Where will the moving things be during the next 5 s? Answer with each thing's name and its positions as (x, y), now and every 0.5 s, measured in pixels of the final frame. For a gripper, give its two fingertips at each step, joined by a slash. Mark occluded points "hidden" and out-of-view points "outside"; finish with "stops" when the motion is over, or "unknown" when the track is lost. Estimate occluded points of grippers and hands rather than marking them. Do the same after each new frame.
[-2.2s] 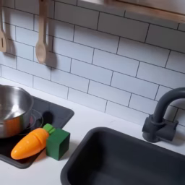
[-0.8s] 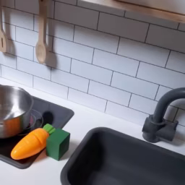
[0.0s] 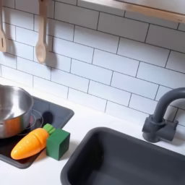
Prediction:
gripper: outside outside (95, 17)/(112, 19) (77, 44)/(106, 50) (54, 33)/(83, 40) (30, 23)/(58, 29) (13, 16)/(19, 18) (2, 8)/(2, 8) outside outside outside

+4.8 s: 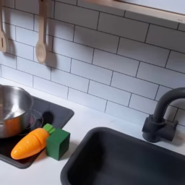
gripper: outside outside outside outside outside outside outside outside outside (10, 2)/(10, 2) (13, 31)/(21, 32)

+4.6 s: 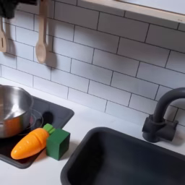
orange toy carrot: (33, 143) (33, 143) (33, 143) (33, 143) (33, 143) (33, 143) (33, 143) (33, 143) (33, 143) (30, 140) (29, 140)
gripper: (12, 8)/(12, 8) (11, 36)/(23, 37) (10, 54)/(37, 57) (29, 76)/(54, 81) (41, 98)/(66, 105) (49, 115)/(73, 124) (55, 125)/(78, 134) (55, 128)/(78, 137) (57, 132)/(79, 142) (56, 136)/(78, 146) (56, 139)/(77, 149)

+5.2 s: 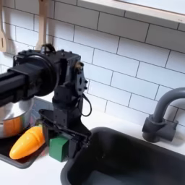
green block: (60, 146) (59, 148) (58, 150) (61, 129) (52, 99) (31, 90) (10, 81) (2, 86) (3, 99) (3, 111) (3, 112)
orange toy carrot: (30, 141) (32, 142) (34, 143) stops
gripper: (58, 141)/(76, 150) (59, 147)/(70, 152) (58, 147)/(70, 152) (61, 126)/(73, 131) (51, 94)/(64, 99) (31, 74)/(44, 78) (10, 73)/(23, 77) outside/(8, 83) outside/(6, 95) outside/(8, 93) outside/(15, 84)

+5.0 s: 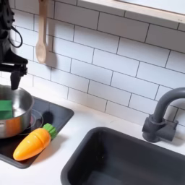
gripper: outside/(15, 84) (3, 73)/(26, 74) (10, 75)/(32, 76) (14, 73)/(36, 74) (15, 59)/(36, 59) (23, 57)/(43, 57) (26, 52)/(45, 53) (27, 48)/(46, 48) (28, 39)/(48, 39) (29, 33)/(48, 33) (33, 32)/(52, 32)

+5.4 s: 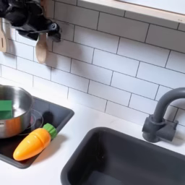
wooden spoon: (42, 32) (45, 32) (46, 32) (44, 31) (42, 30) (40, 29) (38, 33) (34, 41) (24, 50) (11, 57) (3, 68)
gripper: (39, 33)/(57, 34) (45, 33)/(53, 33) (46, 33)/(52, 34) (46, 35)/(52, 35) (43, 29)/(48, 29) (41, 25)/(47, 25) (39, 27)/(45, 27) (33, 39)/(39, 40) (27, 48)/(33, 48) (14, 56)/(20, 57) (4, 66)/(11, 67)

